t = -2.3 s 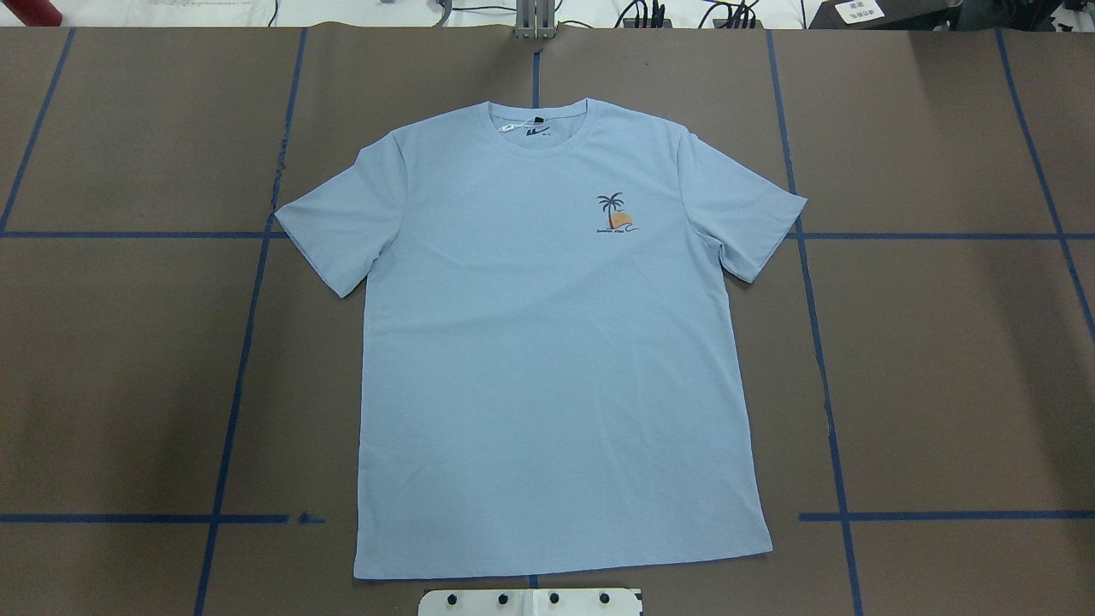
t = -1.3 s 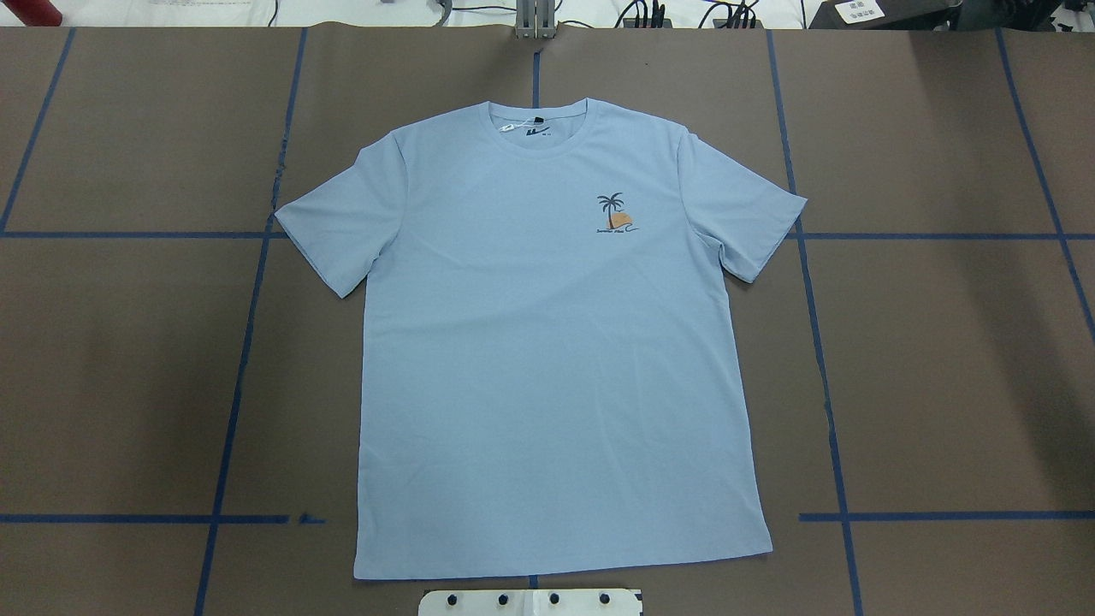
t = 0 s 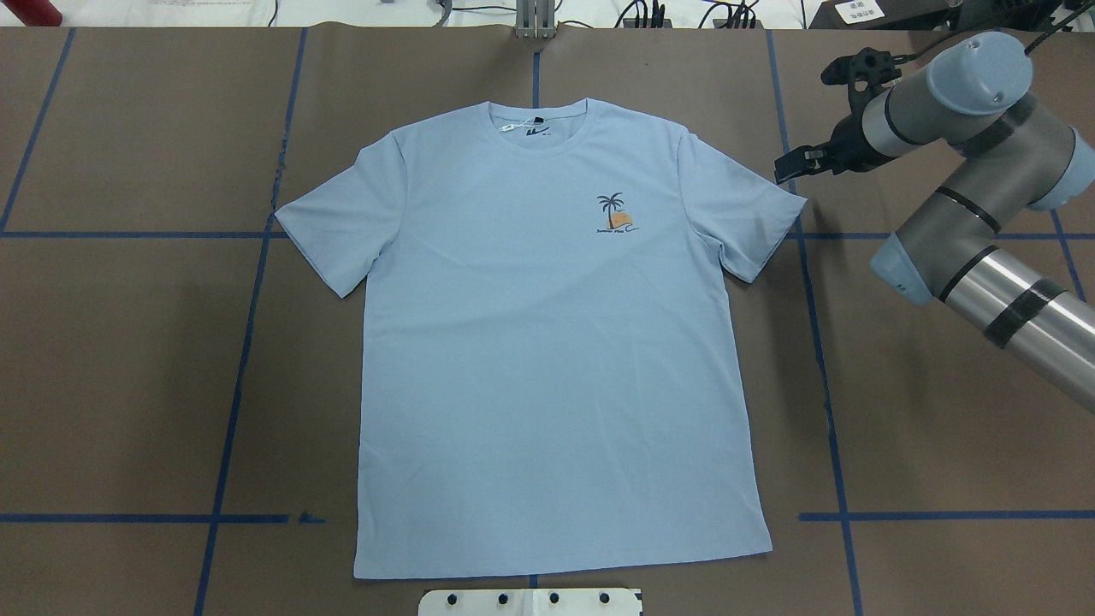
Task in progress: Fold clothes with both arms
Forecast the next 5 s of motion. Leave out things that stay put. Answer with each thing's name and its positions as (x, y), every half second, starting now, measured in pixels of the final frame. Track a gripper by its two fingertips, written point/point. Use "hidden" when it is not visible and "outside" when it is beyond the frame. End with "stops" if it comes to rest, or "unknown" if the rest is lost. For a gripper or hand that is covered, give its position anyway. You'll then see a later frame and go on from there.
robot's left gripper: outside outside outside outside outside outside outside outside/(55, 98) (182, 155)/(240, 150) (265, 198)/(321, 191) (265, 207)/(319, 201)
robot's right gripper: (780, 178)/(832, 169) (773, 203)/(823, 194) (773, 204)/(801, 199) (779, 197)/(780, 196) (722, 193)/(723, 193) (615, 153)/(616, 153) (581, 159)/(602, 157) (569, 158)/(629, 156) (640, 164)/(708, 167) (673, 172)/(744, 176) (675, 173)/(746, 177)

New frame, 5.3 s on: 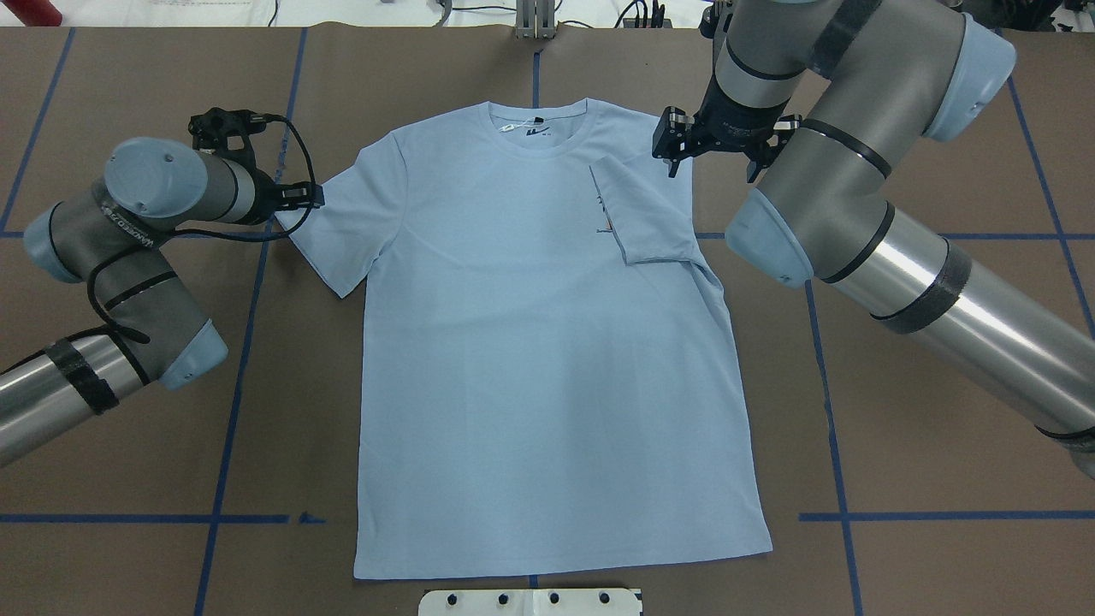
robot's left gripper: (266, 208)/(318, 202) (270, 208)/(314, 203) (271, 210)/(314, 205) (276, 212)/(312, 208) (289, 211)/(311, 208) (311, 208)/(313, 208) (381, 191)/(383, 191) (464, 168)/(466, 167) (454, 165)/(495, 156) (404, 193)/(464, 186) (332, 231)/(399, 231)
robot's right gripper: (674, 172)/(745, 177) (675, 173)/(746, 177) (675, 173)/(746, 177) (674, 172)/(745, 177) (675, 173)/(746, 178) (678, 174)/(749, 178) (685, 179)/(755, 183) (690, 183)/(758, 188) (693, 187)/(761, 191) (681, 232)/(749, 239) (700, 350)/(765, 361)

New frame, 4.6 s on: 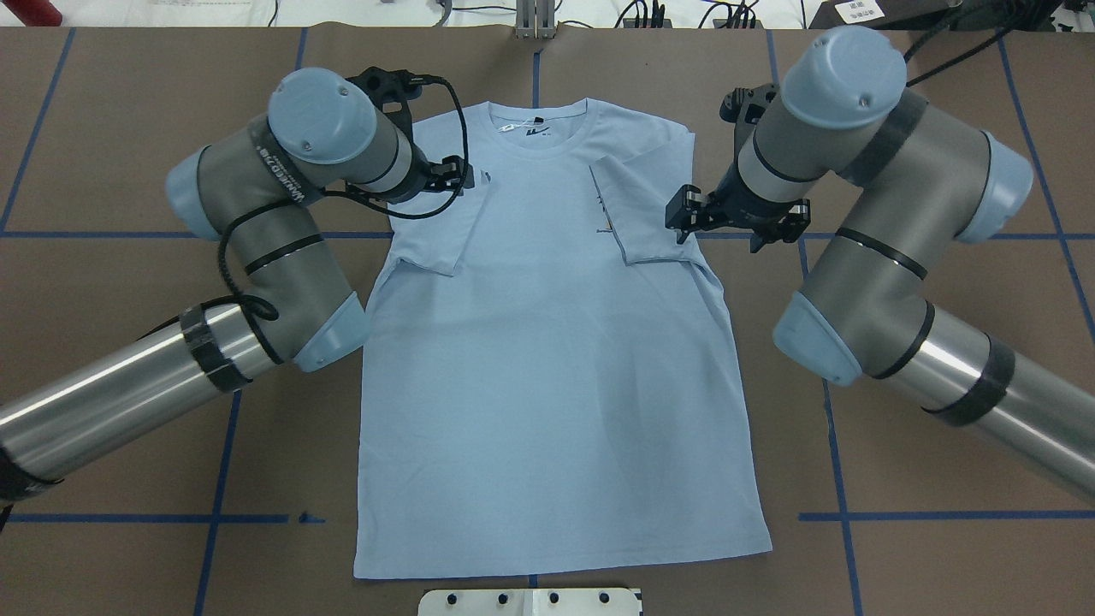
robot's left gripper: (396, 197)/(457, 190) (327, 235)/(395, 235) (320, 240)/(390, 241) (325, 241)/(395, 242) (327, 241)/(396, 243) (327, 241)/(397, 242) (327, 241)/(396, 243) (326, 242)/(395, 243) (323, 305)/(390, 295) (335, 465)/(402, 443) (339, 562)/(406, 534)
robot's right gripper: (682, 242)/(749, 250) (702, 365)/(768, 375) (715, 472)/(783, 481) (728, 516)/(797, 522) (729, 527)/(792, 532) (738, 534)/(776, 536) (743, 535)/(769, 537) (754, 536)/(755, 536) (738, 529)/(740, 529) (731, 511)/(732, 511) (727, 503)/(728, 503)

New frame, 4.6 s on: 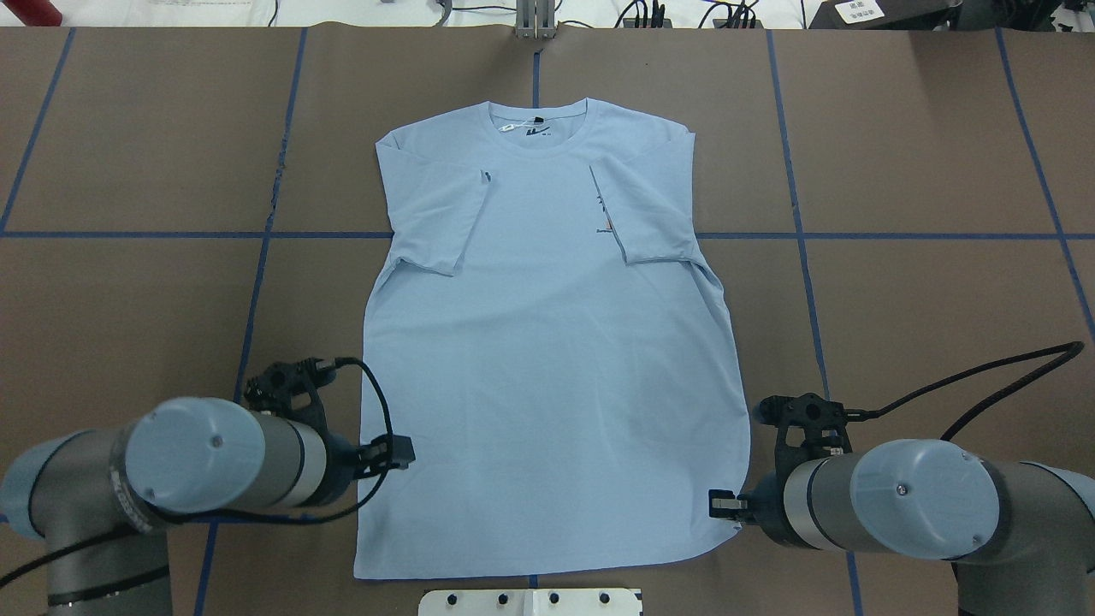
light blue T-shirt: (547, 346) (547, 345) (546, 344) (546, 344) (546, 344) (544, 348) (541, 353) (544, 370) (548, 382) stops
robot's left gripper: (337, 480)/(404, 458) (338, 565)/(405, 537) (333, 572)/(395, 545) (338, 573)/(387, 550) (351, 570)/(381, 556) (364, 566)/(366, 566) (359, 571)/(361, 570) (337, 576)/(339, 575) outside outside (316, 570)/(318, 569)
robot's right gripper: (730, 510)/(732, 510) (726, 503)/(727, 503) (720, 499)/(721, 499) (719, 495)/(721, 495) (718, 490)/(720, 490) (720, 490)/(721, 490) (723, 492)/(725, 492) (746, 538)/(748, 538) (785, 611)/(787, 611) (789, 613)/(791, 613) (776, 512)/(778, 513)

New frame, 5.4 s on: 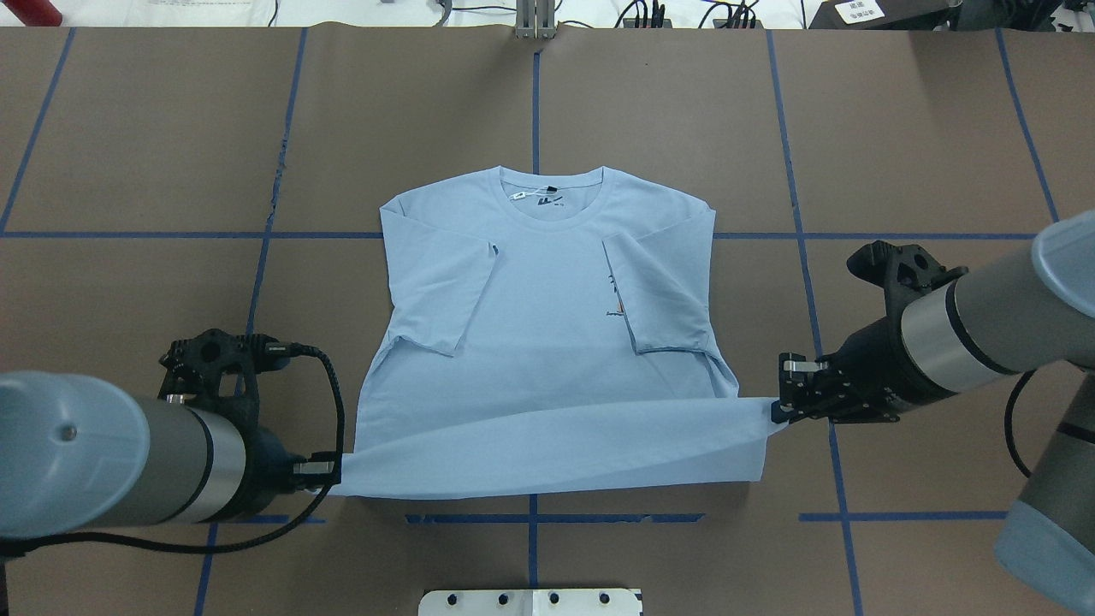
light blue T-shirt: (551, 341) (549, 328) (547, 310) (547, 298) (547, 289) stops
robot's left gripper: (312, 477)/(314, 477) (330, 374)/(332, 374) (335, 284)/(337, 284) (359, 215)/(360, 215) (364, 197)/(365, 197) (360, 191)/(361, 191) (368, 187)/(369, 187) (368, 183)/(386, 179) (343, 177)/(404, 164) (346, 170)/(408, 157) (345, 169)/(408, 155)
robot's right gripper: (774, 415)/(776, 415) (748, 322)/(749, 322) (737, 257)/(739, 258) (712, 200)/(713, 201) (710, 176)/(712, 177) (717, 172)/(718, 172) (705, 167)/(706, 168) (696, 159)/(718, 171) (681, 185)/(733, 211) (706, 305)/(762, 328) (707, 360)/(765, 380)

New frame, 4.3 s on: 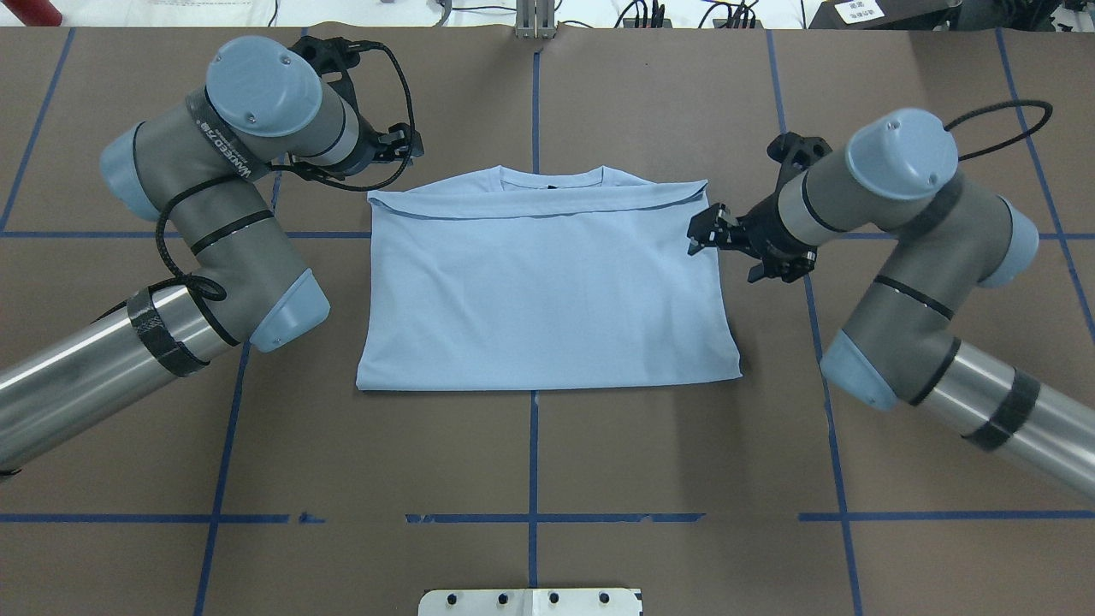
light blue T-shirt: (546, 286) (546, 286) (546, 286) (546, 286) (546, 286) (546, 286) (580, 321) (648, 409) (660, 429) stops
robot's left gripper: (345, 172)/(407, 159) (346, 169)/(408, 156) (344, 170)/(407, 156) (344, 170)/(407, 157) (341, 172)/(404, 159) (341, 172)/(404, 159) (338, 173)/(401, 160) (333, 174)/(396, 161) (330, 180)/(393, 167) (360, 239)/(422, 219) (421, 408)/(477, 374)
robot's right gripper: (693, 250)/(747, 275) (712, 344)/(770, 365) (702, 366)/(758, 384) (707, 370)/(753, 384) (718, 374)/(739, 381) (727, 379)/(728, 379) (756, 453)/(757, 453) (813, 589)/(815, 589) outside (765, 542)/(835, 555) (749, 412)/(816, 436)

